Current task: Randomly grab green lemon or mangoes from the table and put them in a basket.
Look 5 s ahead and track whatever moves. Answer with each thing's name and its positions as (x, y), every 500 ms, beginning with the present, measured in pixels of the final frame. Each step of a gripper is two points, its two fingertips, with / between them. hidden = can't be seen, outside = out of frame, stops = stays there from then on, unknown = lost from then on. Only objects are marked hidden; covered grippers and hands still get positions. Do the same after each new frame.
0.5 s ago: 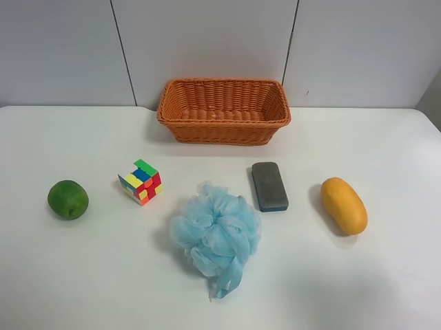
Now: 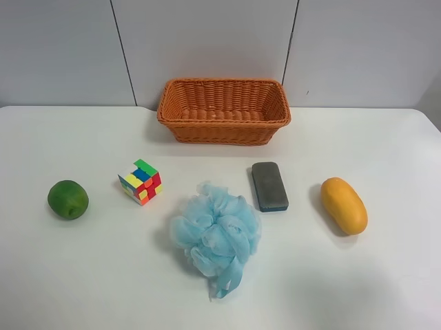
yellow mango: (344, 206) (344, 206) (344, 206) (344, 206) (344, 206) (344, 206) (344, 206) (344, 206) (343, 206) (355, 125) (313, 104)
black gripper: outside outside outside outside outside (316, 195)/(366, 184) (317, 219)/(367, 208) (315, 219)/(362, 207) (323, 216)/(357, 207) (332, 132)/(366, 125) (296, 113)/(314, 99)

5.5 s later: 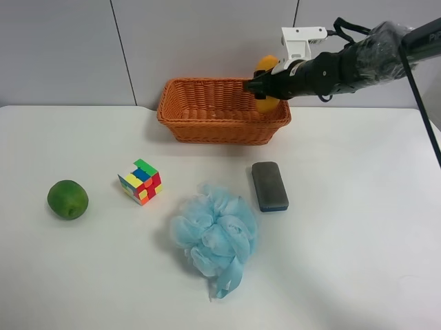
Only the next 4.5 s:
yellow mango: (267, 85) (263, 97) (243, 112) stops
black gripper: (258, 97)/(256, 75) (248, 98)/(247, 74) (245, 100)/(243, 74) (258, 61)/(268, 63) outside outside outside outside outside outside

